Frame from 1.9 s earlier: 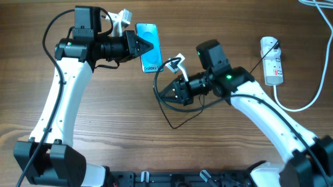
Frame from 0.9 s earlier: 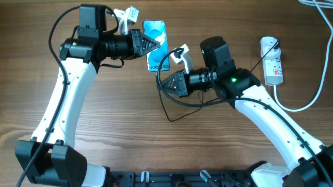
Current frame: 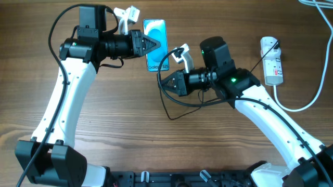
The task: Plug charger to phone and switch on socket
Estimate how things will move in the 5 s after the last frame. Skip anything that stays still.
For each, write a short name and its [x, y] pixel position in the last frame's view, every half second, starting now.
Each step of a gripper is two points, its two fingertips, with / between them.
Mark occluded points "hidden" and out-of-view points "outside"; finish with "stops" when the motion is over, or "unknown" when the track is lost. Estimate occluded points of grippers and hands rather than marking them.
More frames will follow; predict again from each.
blue Galaxy S25 phone: [157, 45] [156, 44] [152, 45] [148, 42] [149, 39] [148, 35] [146, 31] [146, 31] [145, 33] [145, 33] [147, 34]
black charger cable: [202, 95] [202, 95] [203, 94] [204, 94] [202, 92] [202, 90] stops
robot's left gripper: [159, 44]/[159, 44] [158, 44]/[158, 44] [154, 45]/[154, 45] [150, 41]/[150, 41] [151, 37]/[152, 37] [147, 28]/[147, 28] [149, 29]/[149, 29] [147, 30]/[148, 30] [147, 32]/[147, 32] [148, 32]/[148, 32] [150, 32]/[150, 32]
robot's right gripper: [160, 84]/[160, 84] [159, 84]/[159, 84] [158, 82]/[158, 82] [162, 83]/[163, 83] [158, 79]/[158, 79] [156, 72]/[156, 72] [156, 70]/[156, 70] [156, 70]/[156, 70] [156, 70]/[157, 70] stops

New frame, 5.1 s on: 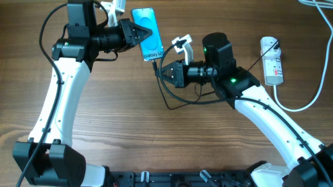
blue Galaxy S25 phone: [148, 34] [148, 34] [148, 35] [146, 35] [145, 34] [146, 35] [155, 41] [159, 44] [158, 45] [151, 55] [156, 76]
black charger cable: [201, 88] [201, 89] [201, 89] [202, 88] [202, 88] [202, 88] [204, 92] [205, 94] [205, 94] [203, 94] [205, 97]
robot's left gripper: [150, 33]/[150, 32] [151, 33]/[151, 33] [151, 34]/[151, 34] [149, 33]/[149, 33] [148, 34]/[148, 34] [149, 35]/[149, 35] [157, 41]/[157, 41] [161, 43]/[162, 43] [159, 39]/[159, 39] [149, 53]/[149, 53] [161, 80]/[161, 80]
robot's right gripper: [156, 73]/[157, 73] [157, 74]/[157, 73] [157, 73]/[157, 73] [157, 71]/[157, 71] [155, 69]/[156, 69] [153, 66]/[156, 64] [156, 84]/[163, 80] [160, 82]/[160, 82] [157, 77]/[157, 77] [171, 71]/[186, 71] [199, 69]/[221, 74]

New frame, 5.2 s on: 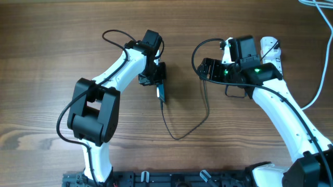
blue Galaxy S25 phone: [160, 85] [162, 85] [163, 84] [168, 83] [169, 83] stops
robot's left gripper: [161, 83]/[161, 83] [159, 83]/[164, 83] [159, 81]/[165, 81] [166, 81]/[171, 81] [162, 84]/[173, 83] [161, 84]/[172, 83] [134, 71]/[135, 71] [124, 77]/[143, 66] stops
robot's right gripper: [199, 69]/[222, 73] [199, 69]/[222, 73] [199, 69]/[222, 73] [199, 69]/[222, 73] [199, 69]/[222, 73] [199, 69]/[222, 73] [199, 69]/[222, 73] [206, 69]/[212, 71] [271, 29]/[298, 44] [297, 52]/[318, 71] [284, 64]/[303, 81]

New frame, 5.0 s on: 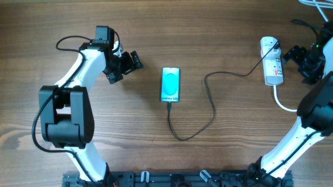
robot's right gripper: [284, 64]/[303, 81] [282, 63]/[298, 80] [284, 66]/[302, 82] [280, 61]/[297, 76] [281, 59]/[298, 74] [280, 60]/[297, 75] [279, 62]/[297, 77] [280, 59]/[298, 74] [279, 61]/[297, 76] [276, 63]/[294, 78] [280, 64]/[301, 76]

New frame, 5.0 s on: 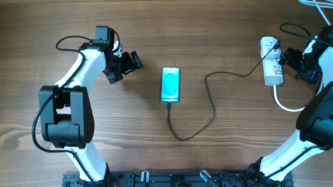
robot's left gripper: [124, 77]/[143, 66] [124, 77]/[143, 66] [124, 77]/[143, 66] [124, 77]/[143, 66] [116, 51]/[139, 44] [127, 80]/[148, 82] [115, 111]/[137, 110] [106, 104]/[130, 104] [99, 99]/[124, 100] stops
robot's right gripper: [280, 64]/[302, 76] [282, 57]/[303, 69] [285, 51]/[307, 62] [285, 51]/[307, 62] [285, 51]/[307, 62] [285, 51]/[307, 62] [285, 51]/[307, 62] [285, 51]/[306, 62] [285, 51]/[306, 62] [285, 51]/[306, 62] [297, 39]/[321, 50]

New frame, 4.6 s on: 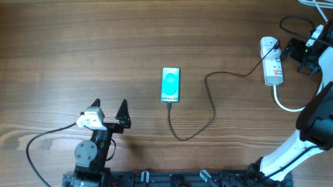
robot's right gripper: [285, 51]/[306, 62] [313, 25]/outside [323, 12]/outside [251, 48]/[280, 48] [234, 94]/[258, 93] [232, 105]/[255, 104] [239, 97]/[266, 94] stops

